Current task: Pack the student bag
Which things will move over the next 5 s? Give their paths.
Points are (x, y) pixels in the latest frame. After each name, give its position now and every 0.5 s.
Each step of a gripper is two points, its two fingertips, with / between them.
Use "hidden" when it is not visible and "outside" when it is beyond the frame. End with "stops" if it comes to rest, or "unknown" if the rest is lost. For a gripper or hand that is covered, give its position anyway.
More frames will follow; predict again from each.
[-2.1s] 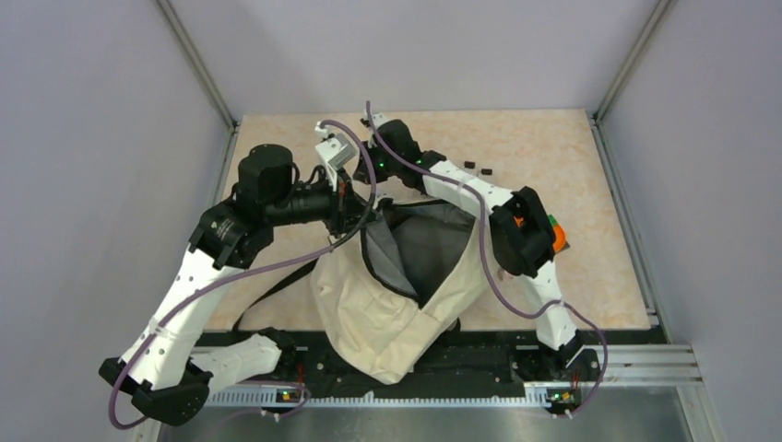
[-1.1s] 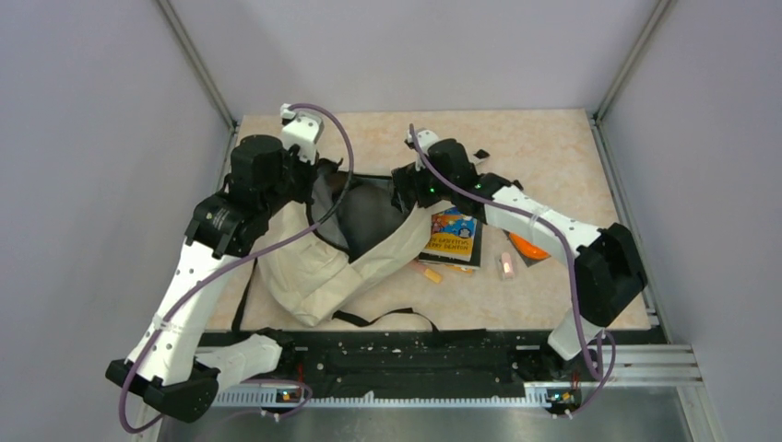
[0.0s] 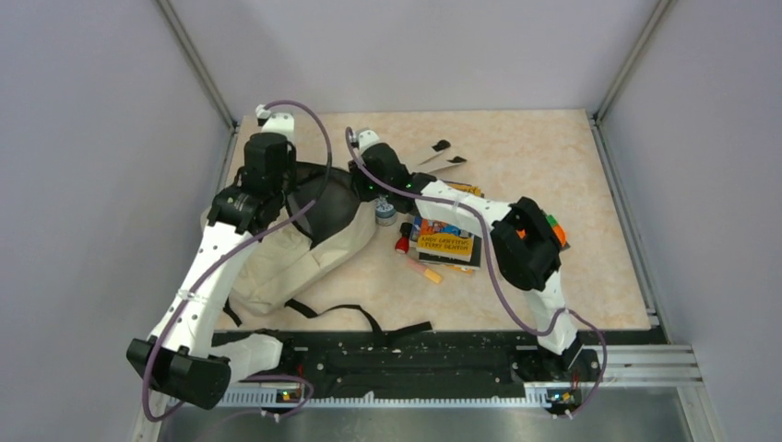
cream backpack: (295, 239) (294, 244) (293, 245) (293, 245) (293, 245) (293, 245) (293, 245) (294, 247) (295, 253) (296, 257) (295, 261)
yellow Treehouse book: (447, 221) (447, 221) (447, 221) (447, 220) (447, 218) (447, 216) (460, 214) (472, 211) (434, 199) (364, 188) (341, 214)
robot's left gripper: (281, 171)/(281, 171) (286, 194)/(286, 194) (288, 197)/(288, 197) (292, 197)/(292, 197) (294, 198)/(294, 198) (295, 198)/(295, 198) (295, 198)/(295, 198) (303, 199)/(303, 199) stops
robot's right gripper: (351, 188)/(356, 185) (358, 183)/(388, 168) (456, 206)/(488, 208) (463, 200)/(484, 205) (458, 205)/(474, 211) (459, 199)/(466, 203) (474, 194)/(477, 195) (489, 191)/(492, 192) (459, 168)/(463, 169) (368, 163)/(371, 162) (342, 192)/(346, 191)

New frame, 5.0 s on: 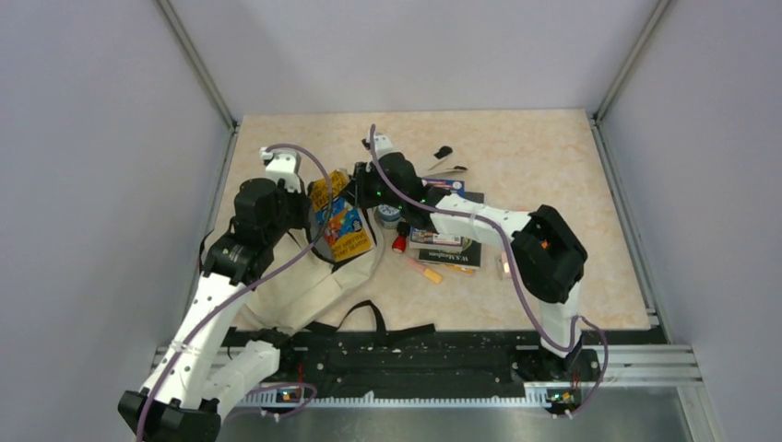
yellow Treehouse book: (340, 216) (335, 228) (328, 234) hidden hidden hidden hidden hidden hidden hidden hidden
robot's right gripper: (341, 194)/(345, 193) (328, 214)/(331, 214) (312, 217)/(315, 217) (307, 234)/(310, 233) (303, 236)/(320, 230) (316, 226)/(339, 214) (376, 200)/(404, 185) (448, 180)/(474, 178) (455, 176)/(476, 174) (447, 186)/(465, 184) (446, 184)/(452, 183)

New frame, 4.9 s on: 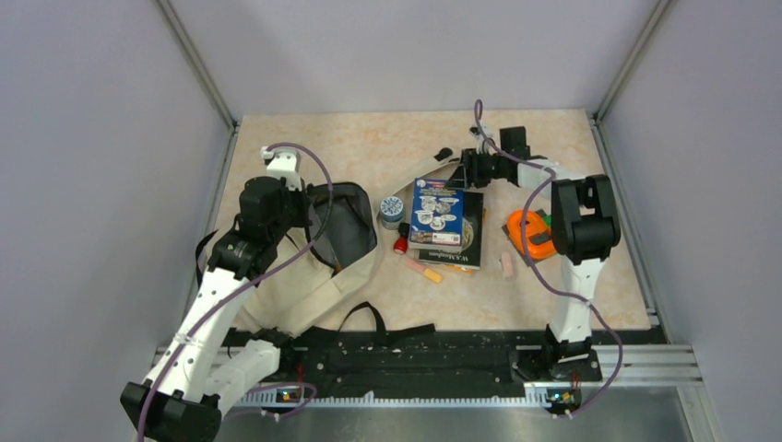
blue book: (437, 214) (435, 203) (427, 195) (412, 194) (371, 212) (351, 227) (347, 244) (341, 255) stops
round blue-and-white tub: (391, 212) (391, 212) hidden hidden hidden (392, 213) (398, 218) (403, 223) hidden (406, 225) (406, 225)
small red and black bottle: (401, 238) (400, 239) (400, 239) (400, 239) hidden (401, 240) (406, 245) (412, 251) (412, 254) hidden hidden
robot's right gripper: (445, 187)/(454, 185) (450, 169)/(454, 169) (465, 140)/(470, 139) (455, 139)/(459, 137) (378, 168)/(383, 167) (361, 184)/(366, 184) (352, 202)/(362, 201) (347, 224)/(359, 223) (358, 236)/(378, 238) (342, 267)/(360, 269) (329, 273)/(342, 274)

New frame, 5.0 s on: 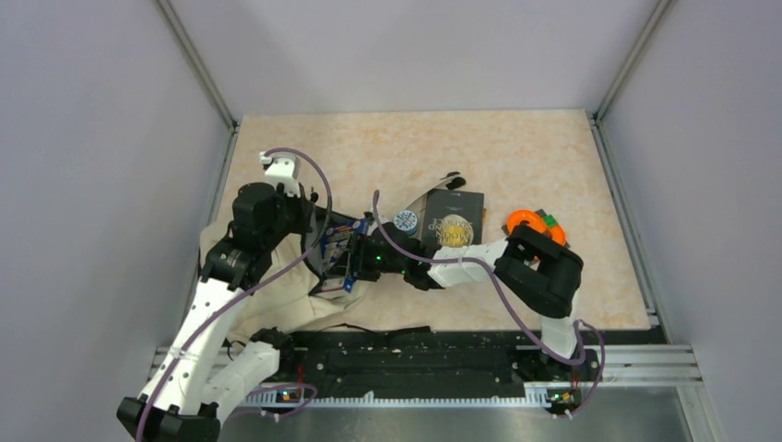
blue book: (342, 254) (338, 242) (331, 233) (323, 234) (315, 237) hidden hidden (312, 241) stops
robot's left gripper: (313, 204)/(313, 204) (297, 203)/(297, 203) stops
robot's right gripper: (329, 273)/(342, 274) (341, 256)/(346, 255) (326, 246)/(331, 246) (323, 254)/(327, 254) (301, 259)/(305, 258) (291, 261)/(306, 256) (303, 258)/(328, 247) (332, 241)/(359, 227) (439, 227)/(470, 227) (460, 251)/(483, 258) (467, 257)/(475, 261)

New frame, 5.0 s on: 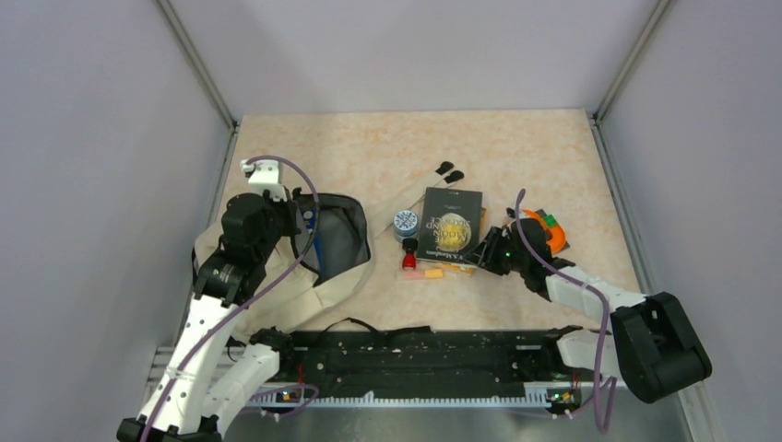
black book with gold circle: (450, 226) (454, 222) (463, 223) (469, 224) (457, 222) (445, 220) (434, 218) (425, 215) (424, 216) (420, 216) (416, 214)
small red and black bottle: (409, 254) (401, 254) (395, 254) (391, 254) (394, 254) stops
robot's right gripper: (467, 257)/(474, 260) (479, 248)/(481, 249) (490, 249)/(494, 251) (498, 252)/(503, 254) (504, 226)/(508, 227) (486, 221)/(490, 221) (454, 229)/(458, 228) (449, 225)/(452, 223) (445, 230)/(448, 228) (433, 231)/(438, 229) (424, 238)/(434, 233)

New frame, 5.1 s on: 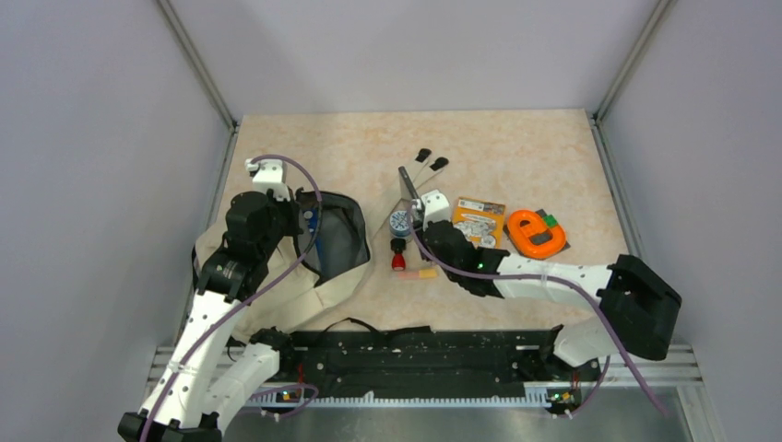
black book with gold circle: (415, 214) (418, 212) (424, 210) (380, 203) (346, 226) (332, 230) (326, 238) (320, 239) hidden (314, 242) (314, 242)
robot's right gripper: (420, 233)/(432, 228) (412, 217)/(418, 214) (430, 208)/(435, 206) (386, 204)/(390, 203) (353, 227)/(357, 226) (326, 221)/(329, 221) (308, 238)/(311, 238) (291, 240)/(294, 240) (295, 248)/(311, 241) (314, 238)/(332, 228) (395, 207)/(421, 200)

